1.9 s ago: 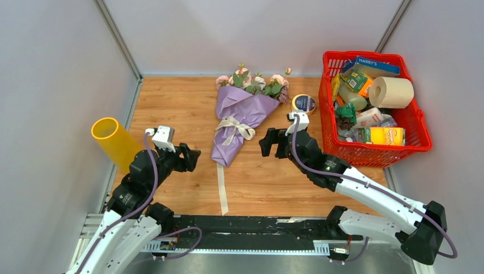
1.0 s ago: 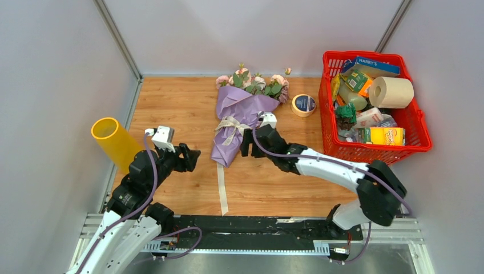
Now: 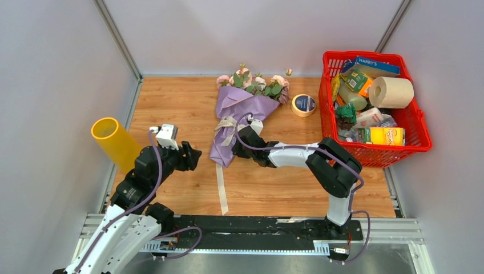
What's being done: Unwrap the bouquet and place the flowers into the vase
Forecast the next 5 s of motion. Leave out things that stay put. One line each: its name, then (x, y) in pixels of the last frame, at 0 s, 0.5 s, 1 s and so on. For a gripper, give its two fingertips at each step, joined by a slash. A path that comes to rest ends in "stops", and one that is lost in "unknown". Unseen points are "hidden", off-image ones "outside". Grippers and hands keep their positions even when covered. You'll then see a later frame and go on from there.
purple and pink wrapping paper: (239, 120) (242, 126) (243, 132) stops
pink flowers with green stems: (250, 95) (249, 99) (248, 103) (248, 104) (248, 104) (248, 104) (248, 104) (248, 104) (251, 105) (254, 105) (255, 106)
robot's left gripper: (187, 149)/(201, 151) (202, 158)/(213, 158) (212, 169)/(222, 169) (215, 172)/(224, 171) (218, 171)/(226, 170) (220, 172)/(228, 171) (220, 174)/(228, 172) (226, 174)/(226, 174) (224, 174)/(224, 174) (222, 174)/(222, 174) (220, 175)/(220, 175)
robot's right gripper: (234, 149)/(237, 149) (244, 156)/(244, 156) (247, 163)/(252, 163) (239, 154)/(245, 155) (235, 155)/(243, 158) (237, 155)/(237, 155) (238, 153)/(238, 153) (240, 152)/(240, 152) (254, 136)/(254, 136) (265, 122)/(266, 122) (273, 94)/(273, 94)

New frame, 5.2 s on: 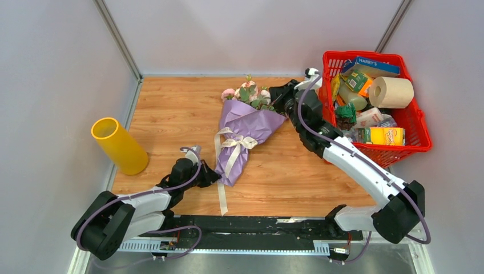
cream ribbon: (231, 156) (231, 156) (231, 156) (229, 155) (228, 151) (230, 146) (233, 146) (232, 154) (233, 163) stops
robot's left gripper: (220, 176)/(220, 176) (221, 175)/(221, 175) (222, 175)/(222, 175) (219, 176)/(219, 176) (219, 175)/(219, 175) (220, 175)/(220, 175) (219, 175)/(219, 175) (220, 176)/(220, 176) (216, 177)/(221, 176) (210, 167)/(221, 165) (218, 171)/(223, 171)
robot's right gripper: (271, 88)/(271, 88) (244, 137)/(250, 138) (232, 152)/(239, 154) (239, 146)/(239, 146) (249, 119)/(249, 119) (253, 96)/(253, 96) (265, 95)/(265, 95) (263, 118)/(263, 118) (255, 152)/(262, 150) (239, 133)/(247, 129) (233, 137)/(241, 132)

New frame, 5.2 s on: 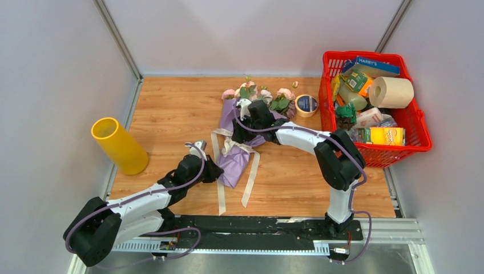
cream ribbon: (233, 164) (232, 161) (228, 161) (226, 163) (226, 163) (227, 162) (228, 160) (230, 154) (233, 150) stops
robot's right gripper: (233, 138)/(239, 134) (231, 124)/(231, 124) (201, 119)/(203, 117) (230, 132)/(239, 127) (234, 145)/(241, 139) (236, 147)/(240, 144) (250, 135)/(253, 134) (255, 124)/(255, 124) (261, 121)/(261, 121) (251, 130)/(258, 128) (253, 143)/(255, 142)

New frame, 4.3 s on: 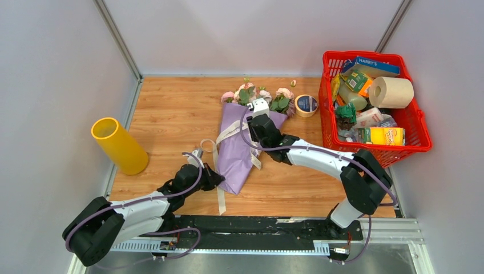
cream ribbon: (232, 151) (233, 149) (233, 147) (239, 142) (269, 120) (299, 99) (296, 116) (282, 145) (277, 148) (276, 146) (275, 140)
robot's left gripper: (224, 177)/(224, 177) (225, 179)/(225, 179) (225, 179)/(225, 179) (226, 180)/(226, 180) (227, 180)/(227, 180) (228, 180)/(228, 180) (228, 175)/(238, 175) (229, 150)/(240, 158) (257, 146)/(264, 162) (276, 142)/(284, 158) (282, 144)/(282, 144)
robot's right gripper: (254, 127)/(261, 125) (250, 143)/(257, 140) (263, 133)/(264, 133) (280, 108)/(280, 108) (310, 56)/(311, 56) (360, 12)/(360, 12) (324, 42)/(324, 42) (276, 101)/(276, 101) (267, 112)/(267, 112) (267, 112)/(267, 112) (273, 113)/(274, 111)

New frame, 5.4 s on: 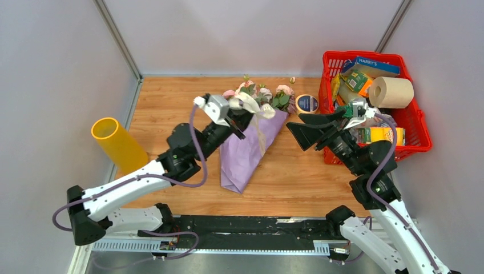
cream ribbon: (255, 114) (206, 104) (181, 92) (164, 80) (157, 83) (158, 95) (158, 99) (160, 101) stops
robot's left gripper: (260, 103)/(260, 103) (189, 42)/(189, 42) (153, 22)/(153, 22) (117, 11)/(117, 11) (138, 46)/(153, 46) (136, 70)/(152, 66) (143, 85)/(159, 82) (146, 90)/(157, 79) (146, 81)/(158, 71) (184, 105)/(198, 101) (221, 144)/(234, 146)
robot's right gripper: (287, 122)/(299, 113) (281, 135)/(296, 129) (279, 141)/(294, 134) (272, 144)/(288, 139) (271, 144)/(287, 139) (280, 149)/(296, 142) (282, 154)/(297, 146) (285, 156)/(300, 148) (284, 154)/(299, 147) (279, 149)/(295, 146) (282, 146)/(298, 142)

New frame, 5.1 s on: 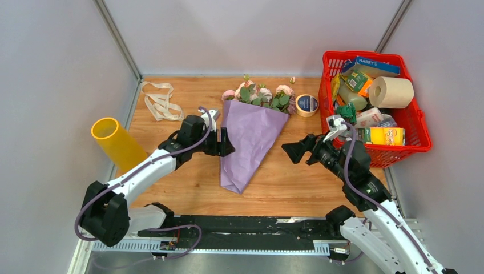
purple and pink wrapping paper: (249, 139) (249, 140) (249, 143) (263, 152) (265, 153) (265, 153) (265, 153) (265, 153) (265, 153) (264, 153) (254, 151)
robot's left gripper: (221, 147)/(234, 149) (227, 156)/(237, 158) (245, 164)/(252, 168) (265, 187)/(272, 193) (249, 173)/(260, 180) (246, 172)/(258, 181) (241, 167)/(247, 172) (236, 166)/(245, 172) (246, 173)/(256, 182) (245, 175)/(247, 177) (230, 164)/(231, 165)
robot's right gripper: (283, 145)/(299, 141) (286, 144)/(303, 140) (288, 141)/(307, 137) (290, 135)/(310, 131) (284, 145)/(291, 144) (279, 172)/(284, 172) (278, 171)/(283, 170) stops

